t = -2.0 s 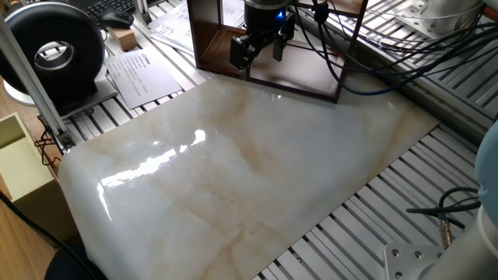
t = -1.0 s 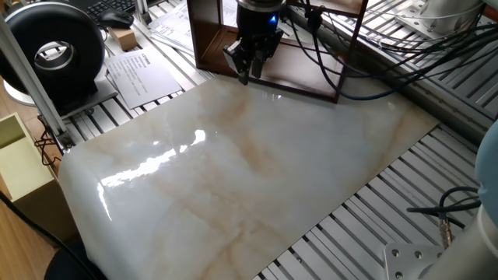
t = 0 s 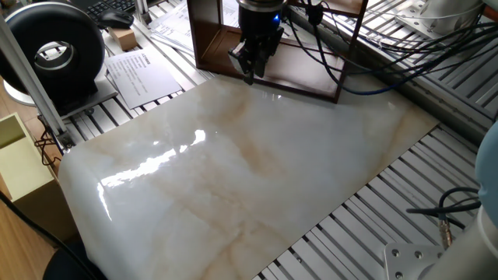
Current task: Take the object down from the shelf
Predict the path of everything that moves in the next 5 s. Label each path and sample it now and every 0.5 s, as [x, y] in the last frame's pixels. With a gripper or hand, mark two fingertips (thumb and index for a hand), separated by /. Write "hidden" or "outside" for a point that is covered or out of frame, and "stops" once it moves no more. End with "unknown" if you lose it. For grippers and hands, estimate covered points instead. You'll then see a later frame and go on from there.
robot gripper: [248, 84]/[260, 76] [252, 66]/[263, 58] [253, 52]/[265, 43] [250, 24]/[266, 13] [248, 19]/[266, 7] [258, 20]/[282, 16] [260, 22]/[283, 19] outside outside outside outside

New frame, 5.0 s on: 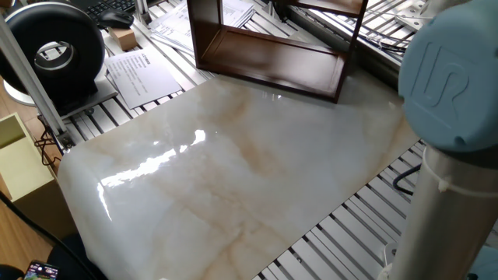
human hand: outside outside [36, 257]/[42, 245] [124, 160]/[129, 157] [121, 163]/[126, 159] [120, 162]/[125, 159] [120, 162]/[125, 158] [120, 163]/[125, 159] [119, 163]/[124, 159] [193, 68]/[202, 64] [205, 58]/[214, 54]

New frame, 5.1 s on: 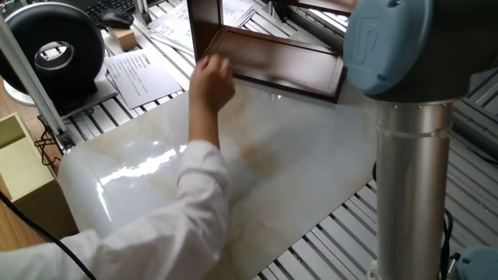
human hand: [204, 60]/[213, 56] [188, 94]/[197, 90] [101, 158]/[109, 149] [90, 182]/[96, 174] [89, 184]/[95, 175] [89, 184]/[95, 175] [89, 184]/[95, 175] [89, 184]/[95, 175] [89, 184]/[95, 175] [129, 138]/[148, 129] [142, 92]/[164, 68]

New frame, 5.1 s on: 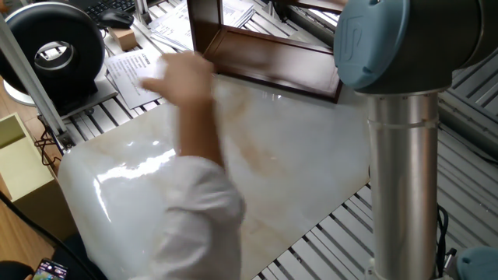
human hand: [142, 83]/[164, 56] [128, 129]/[157, 115] [93, 188]/[109, 174] [108, 155]/[126, 137] [133, 133]/[153, 113] [147, 162]/[165, 140] [146, 184]/[158, 167] [139, 194]/[144, 184] [150, 196]/[155, 185] [151, 197]/[158, 176] [185, 73]/[202, 40]

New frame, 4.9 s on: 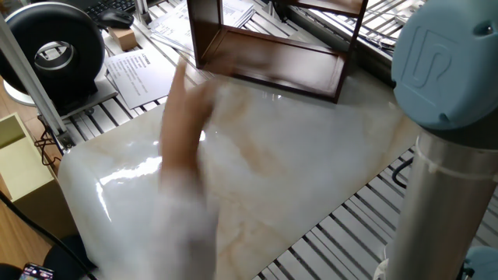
human hand: [167, 105]/[183, 61] [205, 54]/[220, 40] [180, 124]/[191, 100] outside [165, 145]/[176, 117] [130, 210]/[142, 188] [132, 210]/[142, 191] [131, 212]/[141, 193] stops

